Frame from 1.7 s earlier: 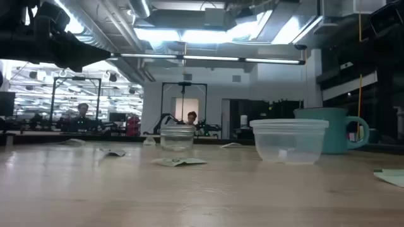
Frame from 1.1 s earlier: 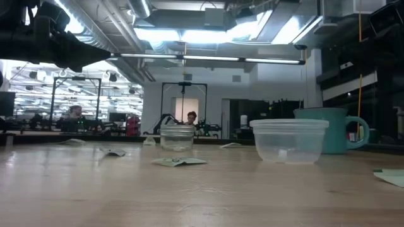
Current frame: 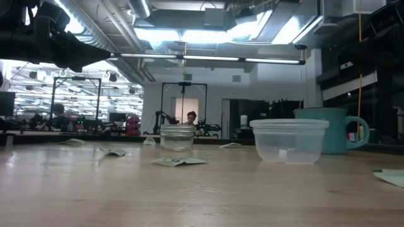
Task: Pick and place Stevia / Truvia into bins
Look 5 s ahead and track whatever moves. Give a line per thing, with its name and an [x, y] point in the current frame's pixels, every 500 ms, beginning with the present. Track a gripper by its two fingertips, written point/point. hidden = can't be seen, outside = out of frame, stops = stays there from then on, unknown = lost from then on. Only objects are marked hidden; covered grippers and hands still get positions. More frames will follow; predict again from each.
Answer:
robot's right gripper: [345, 49]/[342, 50] [345, 49]/[342, 50] [345, 49]/[342, 50] [345, 49]/[342, 50] [345, 49]/[342, 50] [345, 49]/[342, 50] [345, 49]/[342, 50] [345, 48]/[342, 50] [344, 45]/[341, 47] [329, 32]/[327, 34] [304, 42]/[304, 43]

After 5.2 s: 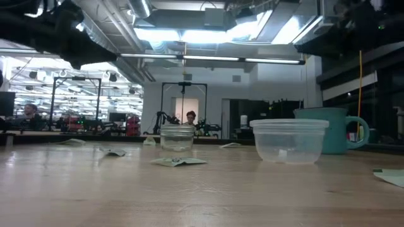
robot's left gripper: [116, 60]/[116, 60] [117, 61]/[119, 59] [114, 77]/[117, 77] [97, 83]/[101, 87] [71, 92]/[71, 99] [69, 101]/[68, 108] [70, 115]/[68, 121] [69, 123]/[69, 128] [75, 127]/[77, 130] [92, 125]/[93, 127] [87, 135]/[86, 137]
robot's right gripper: [296, 49]/[296, 50] [289, 56]/[289, 57] [290, 53]/[290, 53] [290, 52]/[289, 52] [290, 52]/[289, 52] [290, 52]/[289, 53] [290, 52]/[289, 53] [290, 52]/[289, 53] [290, 50]/[289, 51] [289, 46]/[288, 47] [289, 47]/[288, 47]

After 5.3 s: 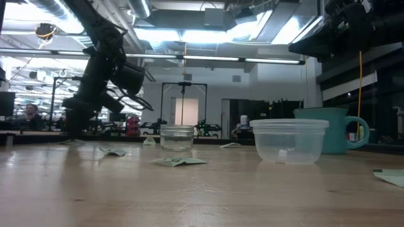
light green sweetener packet: [71, 142] [71, 142] [71, 142] [67, 141] [63, 139] [58, 136] [75, 121] [120, 86] [145, 58] [154, 51] [164, 53]
robot's left gripper: [74, 136]/[69, 138] [83, 137]/[79, 140] [75, 144]/[71, 146] [71, 142]/[68, 144] [68, 143]/[68, 143] [63, 142]/[63, 142] [78, 127]/[78, 127] [134, 77]/[134, 77] [152, 56]/[152, 56] [155, 37]/[155, 37] [166, 45]/[166, 44]

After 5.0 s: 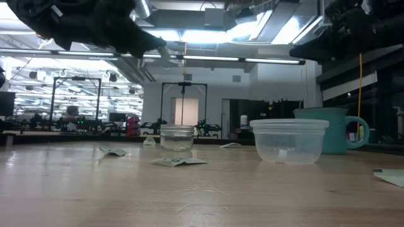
light green sweetener packet: [164, 53] [172, 80] [177, 105] [177, 120] [176, 132] [177, 142] stops
robot's left gripper: [166, 45]/[166, 44] [179, 74]/[179, 74] [181, 98]/[181, 98] [182, 116]/[182, 116] [182, 117]/[181, 117] [185, 110]/[185, 110] [174, 80]/[173, 78] [146, 81]/[148, 80] [141, 86]/[144, 86] [144, 96]/[146, 97] [149, 112]/[150, 114]
robot's right gripper: [290, 51]/[289, 52] [289, 51]/[289, 51] [289, 51]/[289, 51] [289, 51]/[289, 51] [289, 51]/[289, 51] [289, 51]/[289, 51] [289, 51]/[289, 51] [289, 51]/[289, 52] [289, 51]/[289, 52] [288, 45]/[288, 46] [288, 39]/[287, 39]

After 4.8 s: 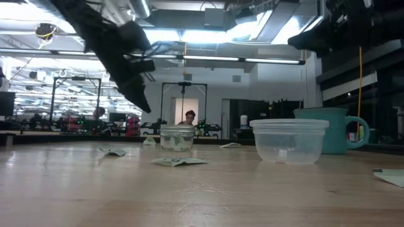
light green sweetener packet: [150, 141] [150, 141] [150, 141] [150, 141] [149, 142] [146, 138] [158, 99] [173, 64] [182, 59] [187, 55] [196, 53]
robot's left gripper: [148, 110]/[149, 112] [151, 117]/[150, 119] [147, 133]/[145, 135] [153, 131]/[151, 134] [149, 142]/[147, 144] [145, 141]/[145, 141] [157, 95]/[157, 95] [172, 66]/[172, 66] [182, 51]/[182, 51] [190, 62]/[190, 62] [205, 52]/[205, 52]
robot's right gripper: [288, 39]/[287, 40] [288, 38]/[287, 39] [288, 42]/[288, 42] [288, 41]/[288, 42] [288, 42]/[288, 42] [288, 44]/[288, 45] [288, 44]/[288, 44] [288, 41]/[288, 42] [288, 41]/[288, 42] [279, 48]/[278, 49] [239, 46]/[239, 47]

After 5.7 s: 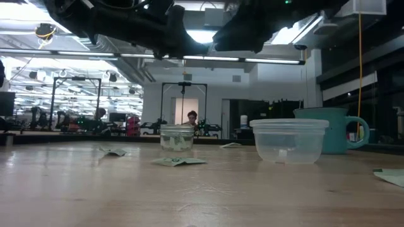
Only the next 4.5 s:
light green sweetener packet: [209, 49] [208, 46] [207, 43] [208, 41] [223, 24] [241, 10] [257, 35] [271, 69] [282, 106] [280, 118]
robot's left gripper: [206, 50]/[206, 50] [206, 47]/[206, 47] [206, 41]/[206, 41] [204, 32]/[205, 31] [173, 24]/[174, 23] [145, 40]/[145, 40] [143, 35]/[143, 35] [138, 32]/[138, 32] stops
robot's right gripper: [211, 40]/[214, 48] [205, 38]/[210, 45] [208, 42]/[208, 43] [209, 45]/[209, 45] [226, 27]/[226, 27] [256, 2]/[256, 2] [269, 19]/[269, 19] [279, 69]/[279, 69] [290, 104]/[290, 104] [290, 120]/[290, 121]

